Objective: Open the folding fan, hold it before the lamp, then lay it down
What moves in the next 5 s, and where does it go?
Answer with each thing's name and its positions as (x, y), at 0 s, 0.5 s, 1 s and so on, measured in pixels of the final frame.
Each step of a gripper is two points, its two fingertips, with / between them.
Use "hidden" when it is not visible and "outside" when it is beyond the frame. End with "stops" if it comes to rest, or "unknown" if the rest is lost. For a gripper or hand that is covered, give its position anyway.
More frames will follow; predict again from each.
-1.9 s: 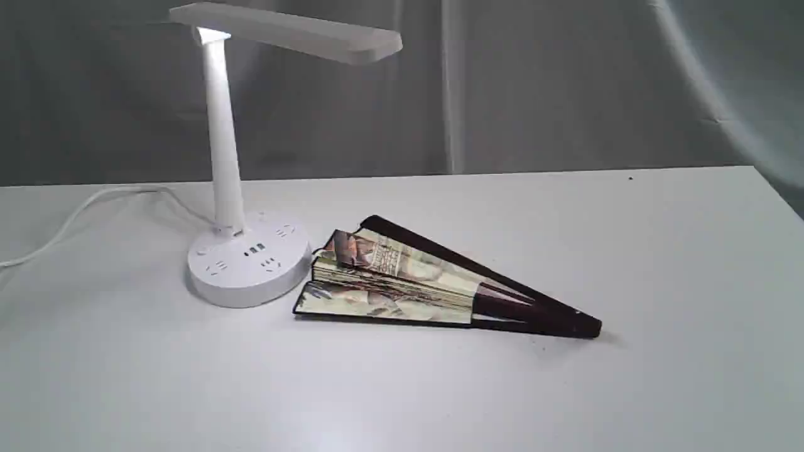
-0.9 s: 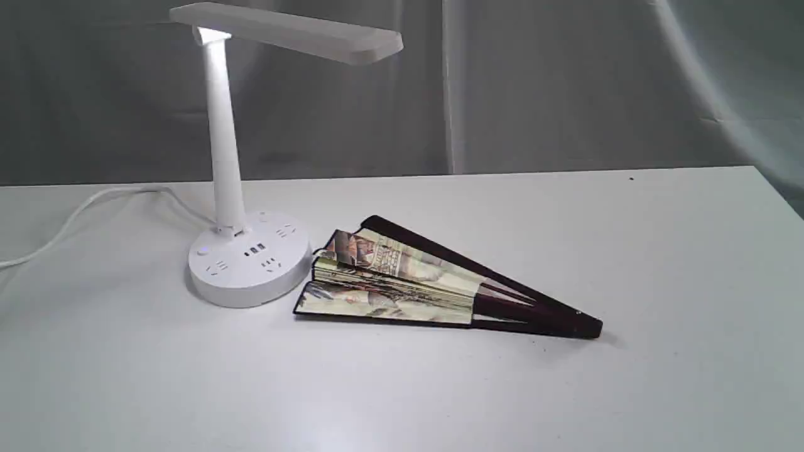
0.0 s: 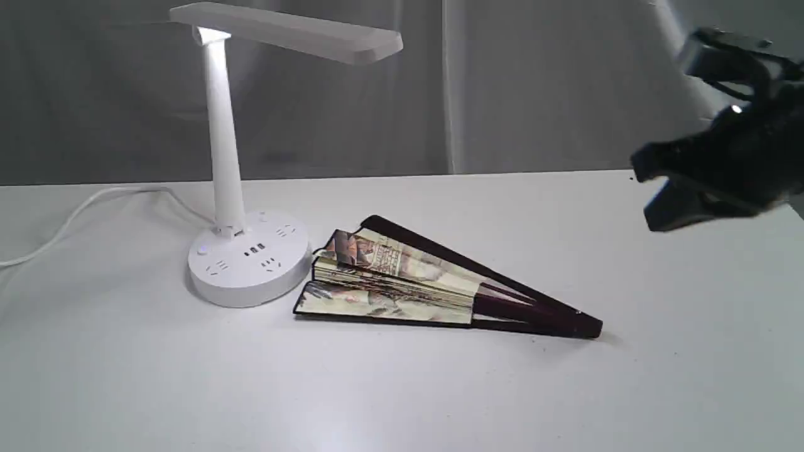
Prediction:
painted folding fan: (423, 285) (423, 285) (423, 285) (423, 285) (416, 289) (429, 277) (412, 283) (371, 304) (339, 319) (321, 295) (330, 248)
robot's left gripper: outside outside outside outside outside outside outside outside outside outside (150, 303)/(155, 298)
robot's right gripper: (645, 217)/(647, 217) (528, 204)/(574, 210) (474, 232)/(516, 230) (457, 259)/(499, 261) (449, 280)/(466, 279) (450, 299)/(459, 300) (473, 179)/(481, 181) (422, 288)/(431, 290) (400, 291)/(408, 292) (385, 266)/(393, 270) (390, 236)/(399, 240)

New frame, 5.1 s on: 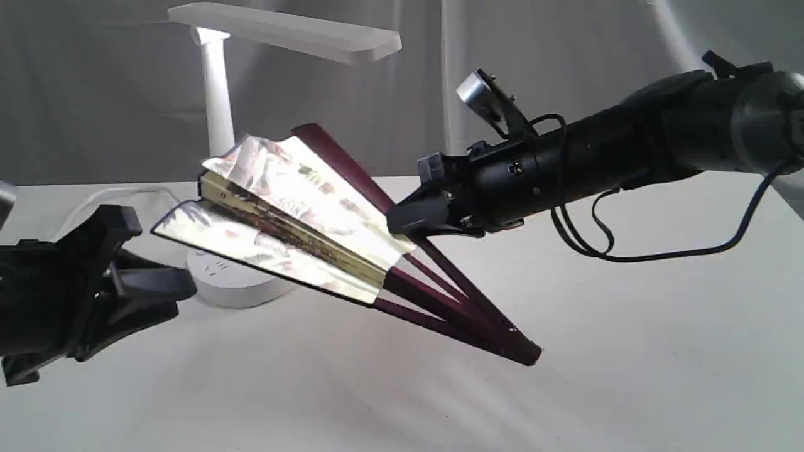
painted folding fan: (333, 237) (332, 240) (327, 256) (321, 257) (318, 257) (312, 249) (303, 232) (300, 226) (299, 224) (294, 217) (256, 199)
robot's left gripper: (173, 299)/(190, 277) (212, 312)/(241, 263) (212, 286)/(240, 239) (217, 278)/(239, 240) (232, 248)/(236, 240) (225, 262)/(236, 240) (236, 281)/(255, 250) (241, 270)/(256, 243) (245, 268)/(257, 244) (245, 281)/(273, 217) (206, 272)/(212, 204)
robot's right gripper: (389, 222)/(399, 226) (386, 212)/(396, 218) (372, 239)/(382, 245) (356, 235)/(365, 242) (359, 245)/(367, 251) (353, 234)/(361, 241) (346, 212)/(351, 218) (337, 199)/(340, 205) (335, 192)/(338, 197) (334, 189)/(337, 195) (315, 141)/(317, 149)

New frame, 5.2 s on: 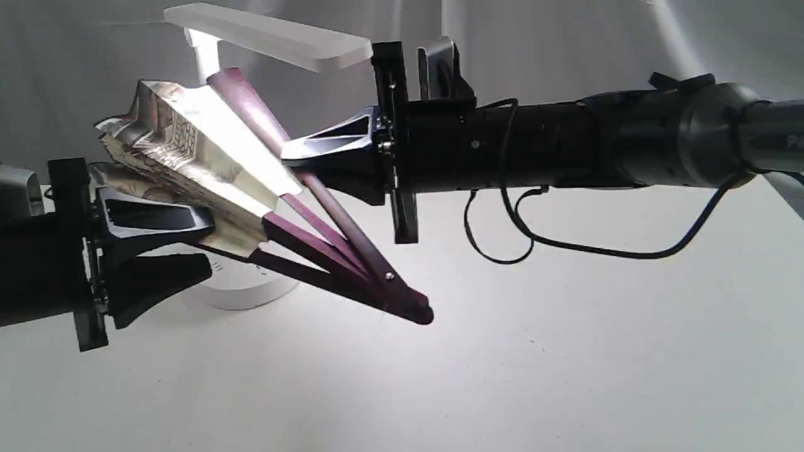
painted folding fan: (239, 191) (239, 206) (242, 219) (245, 232) (245, 251) (249, 277) (247, 293) (245, 296) (242, 296) (242, 292) (269, 272)
robot's left gripper: (209, 260)/(212, 214) (209, 250)/(210, 229) (208, 246)/(209, 239) (209, 251)/(210, 249) (218, 282)/(218, 280) (219, 319)/(219, 317) (217, 335)/(218, 333) (217, 335)/(218, 333) (217, 335)/(218, 333) (216, 340)/(217, 337) (215, 295)/(218, 213)
robot's right gripper: (288, 153)/(290, 160) (284, 171)/(287, 178) (293, 208)/(296, 214) (281, 196)/(306, 240) (281, 174)/(307, 225) (292, 184)/(315, 226) (310, 191)/(350, 234) (285, 217)/(307, 267) (292, 266)/(304, 284) (293, 262)/(296, 267) (315, 216)/(317, 221)

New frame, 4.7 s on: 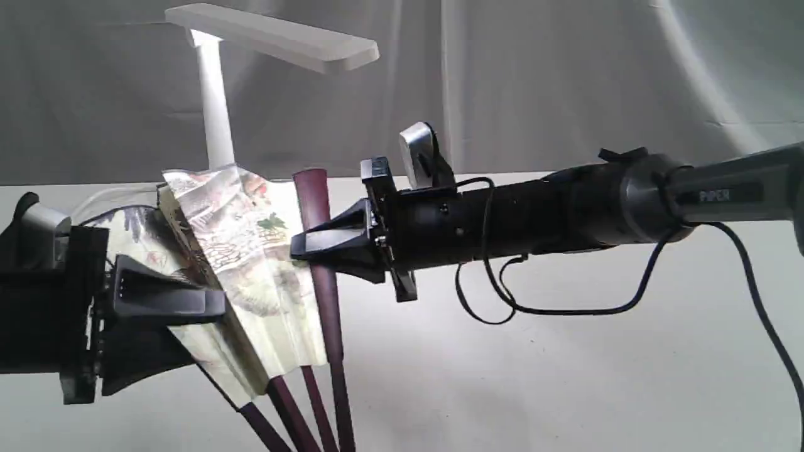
painted folding fan: (244, 290) (286, 260) (277, 267) (271, 271) (269, 272) (268, 272) (269, 272) (277, 277) (279, 279) (304, 268) (344, 257)
robot's left gripper: (213, 339)/(223, 305) (213, 276)/(212, 194) (181, 259)/(192, 226) (161, 257)/(174, 225) (163, 236)/(180, 182) (139, 252)/(170, 176) (173, 253)/(194, 193) (218, 287)/(231, 249) (225, 264)/(227, 256) (229, 256)/(230, 249) (231, 255)/(233, 248)
robot's right gripper: (292, 255)/(295, 260) (326, 209)/(328, 214) (317, 213)/(318, 218) (314, 215)/(315, 221) (313, 215)/(315, 220) (314, 215)/(315, 220) (314, 215)/(315, 220) (314, 219)/(315, 223) (315, 223)/(317, 228) (349, 202)/(351, 206) (411, 180)/(412, 184)

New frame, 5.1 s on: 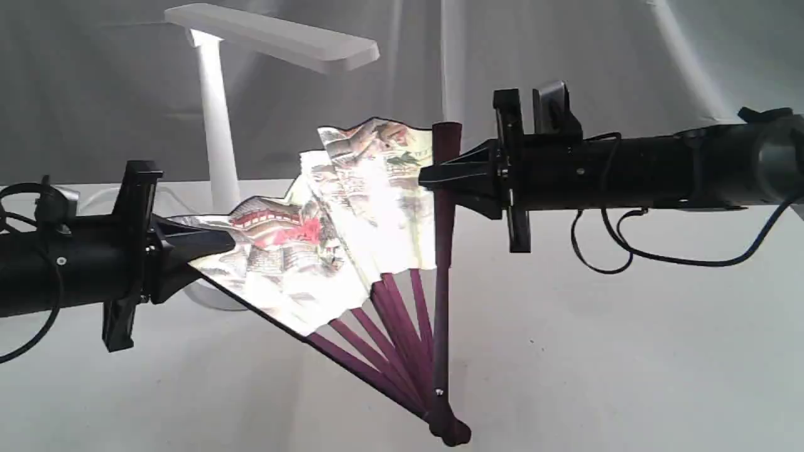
painted folding fan: (352, 255) (320, 230) (298, 247) (275, 255) (252, 263) (253, 247) (257, 236) (259, 229) (260, 206) (261, 183) (263, 182)
robot's left gripper: (231, 254)/(233, 247) (169, 221)/(169, 217) (130, 273)/(131, 268) (87, 302)/(88, 296) (49, 314)/(50, 308) (31, 338)/(31, 332) (31, 339)/(31, 332) (40, 340)/(40, 334) (38, 339)/(38, 333) (39, 348)/(39, 343) (44, 353)/(44, 348)
robot's right gripper: (422, 177)/(423, 181) (437, 160)/(438, 165) (436, 169)/(437, 174) (440, 169)/(441, 174) (441, 165)/(442, 169) (475, 155)/(475, 159) (504, 150)/(504, 155) (539, 149)/(539, 154) (541, 149)/(541, 153) (588, 117)/(588, 123) (595, 116)/(595, 121)

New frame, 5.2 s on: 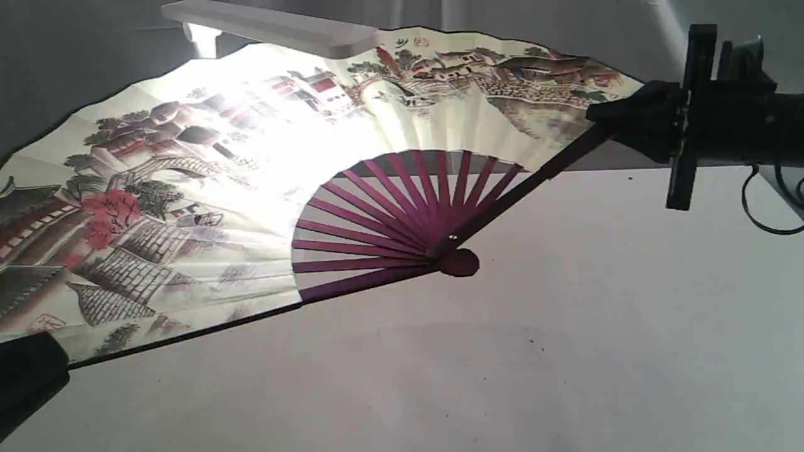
painted folding fan: (264, 182) (268, 211) (274, 259) (288, 314) (240, 341) (226, 354) (256, 352) stops
robot's left gripper: (44, 354)/(44, 349) (46, 359)/(46, 354) (69, 449)/(69, 440) outside outside outside/(38, 444) outside outside/(55, 330) outside outside outside
robot's right gripper: (595, 116)/(595, 121) (597, 121)/(597, 126) (589, 179)/(590, 183) (573, 253)/(573, 257) (594, 216)/(596, 242) (594, 224)/(606, 282) (604, 183)/(623, 228) (572, 169)/(589, 190) (628, 140)/(628, 140) outside outside

